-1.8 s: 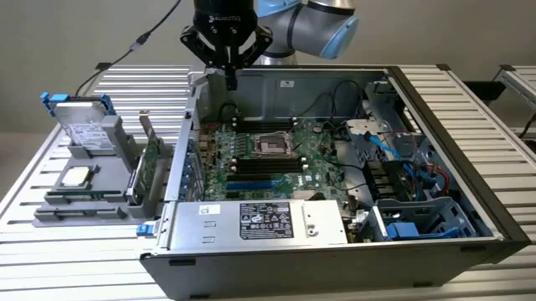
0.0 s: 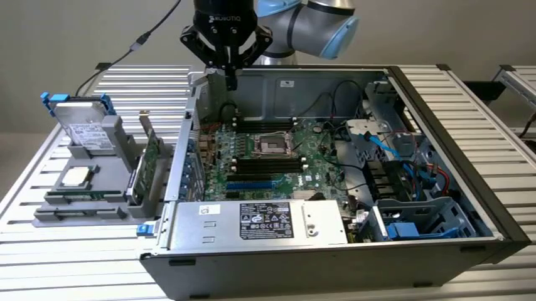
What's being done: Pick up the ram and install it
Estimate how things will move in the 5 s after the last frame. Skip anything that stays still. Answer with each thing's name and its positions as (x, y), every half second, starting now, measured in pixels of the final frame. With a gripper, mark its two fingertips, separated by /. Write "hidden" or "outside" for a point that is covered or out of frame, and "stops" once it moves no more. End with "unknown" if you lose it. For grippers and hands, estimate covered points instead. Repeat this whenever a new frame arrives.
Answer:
gripper: (232, 86)/(232, 86) (232, 86)/(232, 86) (228, 86)/(228, 86) (214, 86)/(214, 86) (200, 87)/(200, 87) (186, 87)/(186, 87) (171, 88)/(171, 88) (157, 89)/(157, 89) (142, 90)/(142, 90) (129, 91)/(129, 91) (117, 93)/(117, 93)

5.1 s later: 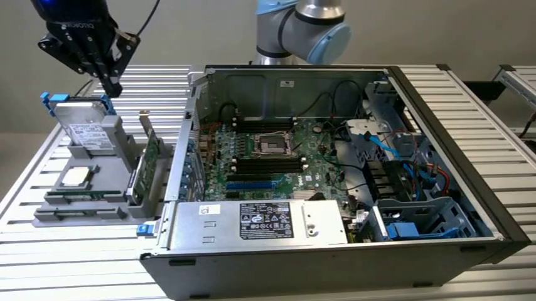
gripper: (115, 93)/(115, 93) (107, 95)/(107, 95) (99, 98)/(99, 98) (93, 101)/(93, 101) (87, 106)/(87, 106) (81, 111)/(81, 111) (73, 116)/(73, 116) (65, 123)/(65, 123) (60, 130)/(60, 130) (60, 133)/(60, 133) (59, 135)/(59, 135)

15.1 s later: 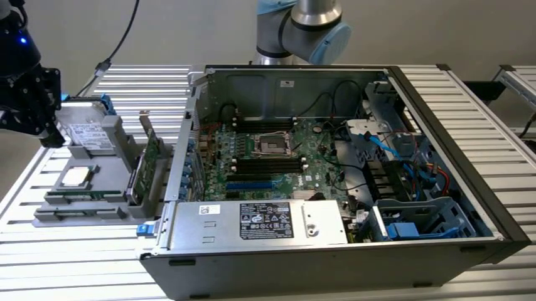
gripper: (55, 144)/(55, 144) (56, 143)/(54, 145) (58, 139)/(52, 149) (59, 141)/(50, 154) (56, 146)/(48, 158) (55, 150)/(47, 163) (57, 154)/(49, 167) (59, 158)/(52, 171) (62, 162)/(55, 174) (65, 166)/(58, 179) (67, 171)/(60, 184)

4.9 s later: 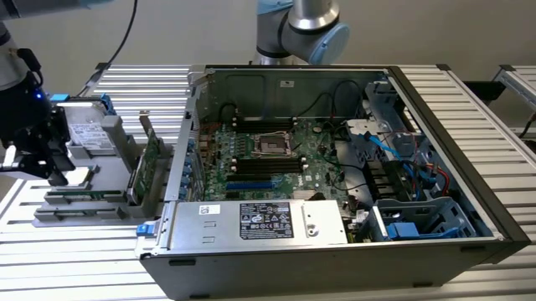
gripper: (67, 170)/(60, 183) (69, 175)/(63, 188) (71, 180)/(65, 193) (74, 184)/(68, 197) (76, 188)/(70, 201) (79, 192)/(73, 205) (81, 194)/(76, 208) (84, 198)/(78, 211) (86, 201)/(81, 214) (88, 203)/(83, 217) (90, 205)/(85, 218)

